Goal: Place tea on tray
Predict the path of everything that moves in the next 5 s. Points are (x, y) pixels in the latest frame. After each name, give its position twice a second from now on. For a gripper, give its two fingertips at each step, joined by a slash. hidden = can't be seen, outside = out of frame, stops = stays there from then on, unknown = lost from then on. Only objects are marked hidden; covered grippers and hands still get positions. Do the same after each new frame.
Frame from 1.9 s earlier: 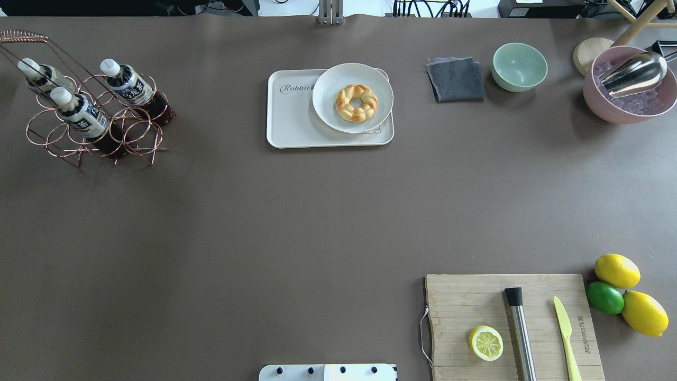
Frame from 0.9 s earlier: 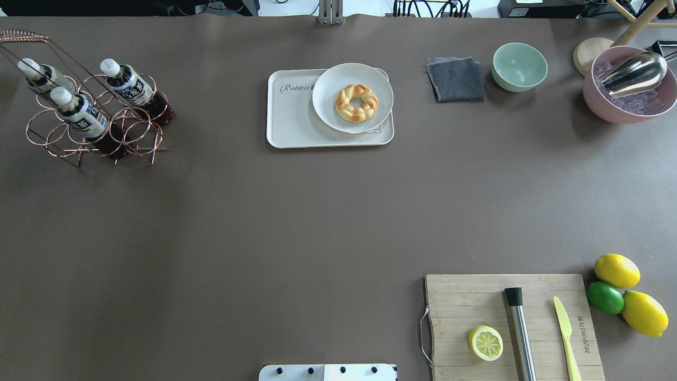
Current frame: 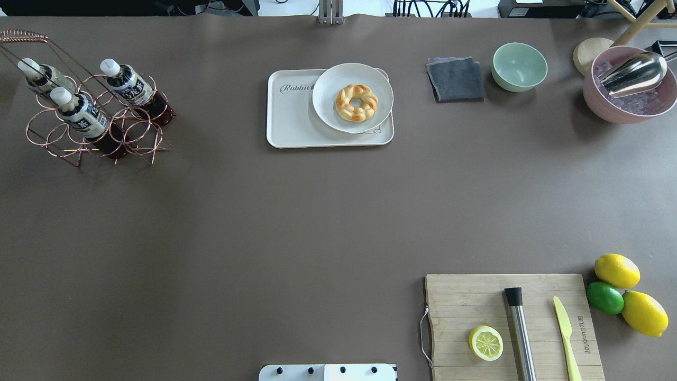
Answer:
robot's left gripper: outside outside outside outside outside (9, 91)/(54, 91) (42, 84)/(84, 85) (53, 87)/(91, 90) (48, 92)/(84, 94) (49, 98)/(73, 99) (52, 94)/(67, 95)

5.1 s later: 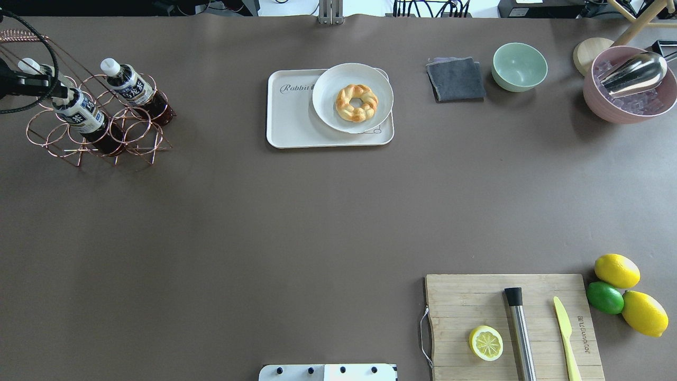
tea bottle with white cap: (90, 122) (48, 87) (25, 92) (75, 91) (205, 131) (294, 182) (318, 206) hidden (324, 220) stops
robot's left gripper: (48, 90)/(63, 91) outside outside (18, 41)/(38, 41) (170, 90)/(190, 89) (281, 160)/(299, 160) (310, 186)/(328, 186) (313, 194)/(330, 195) (301, 194)/(341, 194) (259, 155)/(305, 155) (168, 113)/(215, 119)
robot's right gripper: outside outside outside outside outside outside outside outside outside (634, 121)/(673, 119) (473, 116)/(520, 126)

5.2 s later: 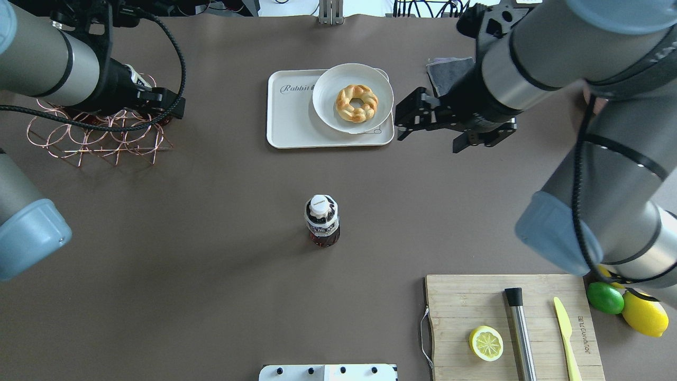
tea bottle with white cap: (324, 220) (324, 220) (324, 220) (324, 220) (323, 217) (321, 210) (315, 186) hidden hidden hidden (289, 85)
robot's left gripper: (133, 104)/(179, 112) (114, 103)/(158, 112) (115, 101)/(159, 110) (114, 102)/(159, 111) (113, 103)/(158, 112) (113, 103)/(158, 112) (90, 101)/(135, 109) (21, 103)/(69, 113) outside outside outside
robot's right gripper: (401, 135)/(452, 147) (316, 179)/(365, 188) (304, 208)/(350, 213) (303, 210)/(342, 214) (303, 206)/(335, 209) (309, 204)/(327, 205) (306, 177)/(325, 179) (289, 110)/(307, 113) (281, 68)/(297, 71) (277, 61)/(293, 64) (275, 63)/(291, 65)

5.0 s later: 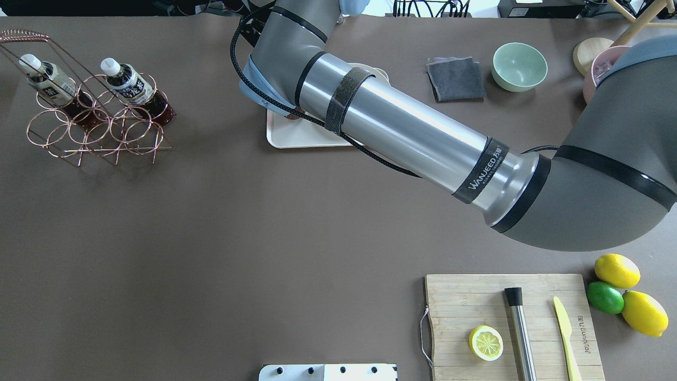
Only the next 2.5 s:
robot's right gripper: (275, 63)/(291, 65) (260, 57)/(298, 64) (329, 45)/(378, 53) (537, 83)/(585, 77) outside outside

